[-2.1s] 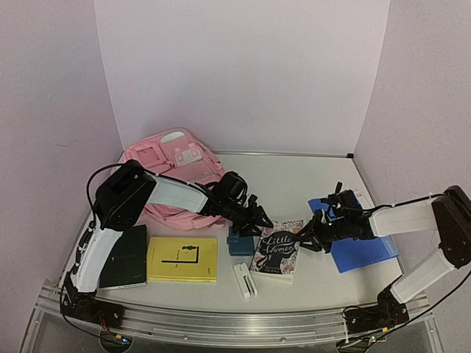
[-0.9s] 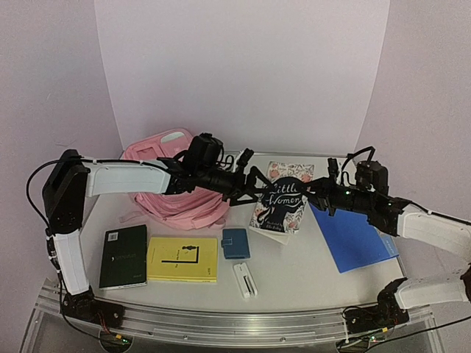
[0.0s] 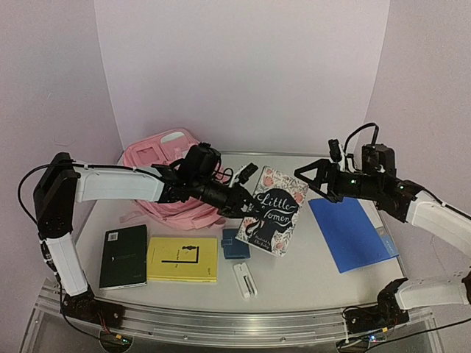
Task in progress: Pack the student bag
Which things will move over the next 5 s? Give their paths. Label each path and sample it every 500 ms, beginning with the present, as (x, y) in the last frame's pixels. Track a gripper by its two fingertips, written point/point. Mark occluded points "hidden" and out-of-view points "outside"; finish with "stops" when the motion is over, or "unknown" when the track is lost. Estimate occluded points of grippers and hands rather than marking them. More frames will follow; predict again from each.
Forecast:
Little Women book: (272, 211) (266, 226) (262, 233) (291, 200) (302, 199) (301, 200) (299, 200) (275, 202) (250, 189) (218, 176) (202, 182)
pink backpack: (177, 180) (177, 180) (177, 180) (177, 180) (177, 180) (177, 180) (177, 180) (194, 187) (204, 191) stops
small teal wallet: (235, 243) hidden hidden (235, 243) (235, 243) (235, 243) (235, 243) (243, 248) (247, 251) stops
robot's left gripper: (261, 215)/(264, 214) (249, 233)/(251, 233) (247, 234)/(250, 233) (211, 206)/(224, 210) (197, 206)/(208, 213) (201, 205)/(208, 210) (204, 199)/(205, 199) (225, 154)/(225, 155) (235, 159)/(236, 159) (236, 156)/(236, 156) (228, 153)/(229, 153)
robot's right gripper: (295, 174)/(308, 186) (278, 200)/(289, 204) (273, 213)/(274, 214) (307, 182)/(311, 183) (317, 189)/(321, 192) (315, 189)/(319, 192) (315, 191)/(319, 194) (290, 191)/(293, 196) (267, 176)/(269, 181) (234, 169)/(236, 174) (218, 170)/(223, 181)

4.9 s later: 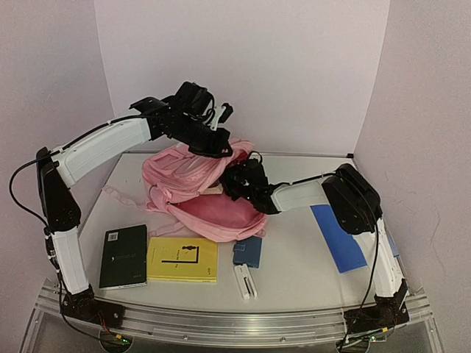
pink backpack: (203, 190) (199, 188) (182, 182) stops
blue clip file folder: (353, 232) (353, 232) (353, 232) (353, 232) (341, 235) (328, 238) (308, 238) (289, 237) (281, 237) (272, 238) (265, 238)
small teal wallet: (247, 251) (247, 251) (247, 251) (247, 251) (247, 251) (247, 251) (247, 250) (245, 250) (241, 249) (236, 248) (232, 246)
white stapler: (245, 282) (245, 282) (245, 282) (245, 282) (245, 282) (245, 282) (245, 282) (245, 282) (244, 281) (240, 282) (235, 282)
robot's left gripper: (230, 153)/(231, 153) (218, 152)/(219, 152) (191, 166)/(201, 165) (184, 181)/(205, 173) (186, 190)/(206, 179) (203, 197)/(224, 187) (235, 214)/(253, 205) (245, 217)/(261, 210) (240, 228)/(256, 221) stops
robot's right gripper: (218, 172)/(222, 179) (230, 159)/(243, 177) (304, 164)/(325, 182) (360, 195)/(379, 210) (364, 209)/(383, 223) (348, 217)/(364, 233) (316, 221)/(331, 237) (310, 218)/(324, 234) (304, 219)/(316, 234) (299, 227)/(307, 239) (296, 227)/(303, 236)

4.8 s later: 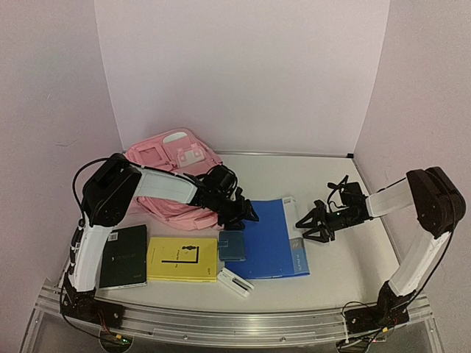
blue clip file folder: (266, 238) (265, 238) (265, 238) (263, 238) (262, 235) (277, 200) (277, 182) (255, 202) (244, 213) (239, 219) (233, 207)
robot's left gripper: (245, 228)/(258, 221) (235, 224)/(252, 218) (226, 221)/(243, 214) (224, 227)/(241, 221) (226, 227)/(241, 222) (215, 210)/(239, 204) (210, 145)/(232, 146) (222, 145)/(237, 150) (228, 174)/(230, 174) (217, 172)/(221, 170) (216, 176)/(217, 175)
robot's right gripper: (297, 225)/(303, 235) (297, 225)/(305, 234) (294, 225)/(303, 234) (290, 224)/(299, 233) (289, 231)/(292, 235) (302, 186)/(305, 188) (305, 164)/(307, 165) (283, 186)/(284, 187) (274, 194)/(274, 195) stops

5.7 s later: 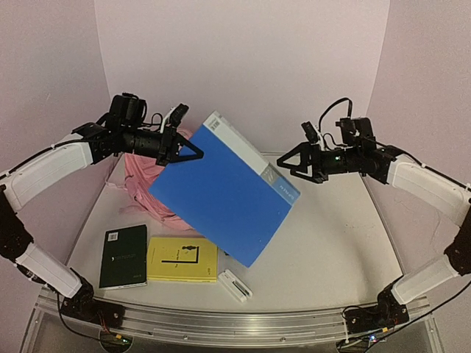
Little Women book: hidden hidden hidden hidden hidden hidden hidden hidden (191, 175) (198, 183) hidden
pink backpack: (178, 180) (178, 180) (178, 180) (178, 180) (178, 180) (178, 180) (178, 180) (179, 180) (184, 179) (199, 188) (204, 192)
blue clip file folder: (224, 189) (230, 154) (242, 144) (264, 161) (286, 178) (293, 185) (294, 185) (291, 186) (277, 192) (265, 195) (260, 189)
small teal wallet: (233, 239) (233, 239) (233, 239) (233, 239) (233, 239) (233, 239) (233, 239) (233, 239) (233, 239) (245, 253) (249, 259)
robot's left gripper: (202, 154)/(202, 154) (196, 113)/(196, 113) (195, 110)/(195, 110) (193, 133)/(198, 121) (192, 195)/(211, 196) (192, 205)/(206, 211) (193, 205)/(203, 209) (201, 200)/(202, 201) (216, 155)/(217, 156) (232, 162)/(233, 162) (236, 162)/(237, 162)
robot's right gripper: (278, 163)/(290, 173) (287, 156)/(294, 172) (285, 148)/(284, 152) (294, 146)/(293, 148) (305, 178)/(307, 180) (310, 183)/(312, 185) (310, 183)/(312, 185) (309, 182)/(311, 184) (304, 185)/(305, 188) (293, 188)/(294, 191) (285, 180)/(286, 183)

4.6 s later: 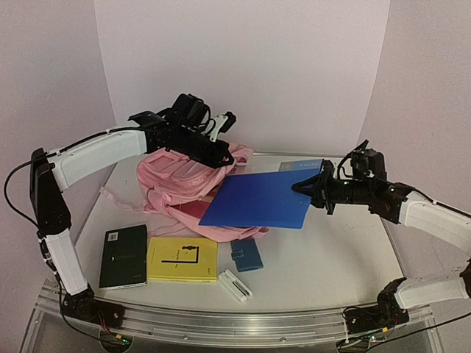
blue clip file folder: (263, 195) (259, 188) (237, 187) (217, 193) (227, 185) (224, 184) (214, 187) (209, 187) (214, 193) stops
robot's left gripper: (232, 162)/(233, 162) (236, 162)/(237, 162) (238, 160)/(238, 160) (231, 162)/(231, 162) (215, 156)/(215, 156) (219, 157)/(219, 157) (226, 162)/(226, 162) (232, 164)/(232, 164) (235, 166)/(235, 166) stops
robot's right gripper: (293, 188)/(294, 191) (285, 180)/(286, 183) (260, 184)/(261, 186) (241, 195)/(242, 197) (255, 187)/(255, 190) (247, 179)/(247, 182) (233, 188)/(234, 190) (228, 182)/(234, 194) (264, 177)/(277, 195) (258, 200)/(271, 206) (242, 200)/(255, 206)

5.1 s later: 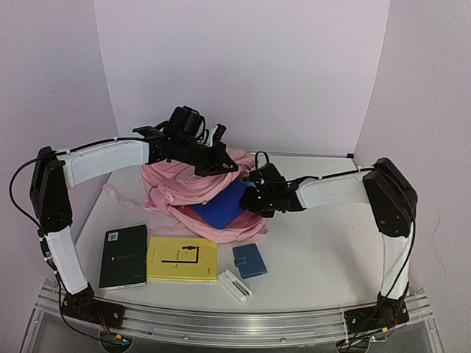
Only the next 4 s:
pink backpack: (202, 192) (202, 191) (200, 190) (200, 190) (200, 190) (201, 189) (214, 187) (229, 190) (229, 190)
blue clip file folder: (212, 194) (207, 191) (202, 188) (202, 188) (202, 188) (203, 188) (211, 185) hidden hidden
robot's left gripper: (236, 169)/(237, 169) (239, 169)/(240, 169) (239, 171)/(240, 171) (238, 171)/(239, 171) (239, 172)/(239, 171) (238, 172)/(239, 172) (255, 181)/(255, 181) (243, 182)/(264, 179) (172, 198)/(193, 186)
robot's right gripper: (241, 202)/(254, 207) (233, 200)/(238, 202) (224, 200)/(232, 204) (251, 190)/(268, 197) (254, 198)/(273, 199) (266, 198)/(271, 199) (283, 189)/(283, 189) (309, 162)/(324, 172) (299, 168)/(314, 176)

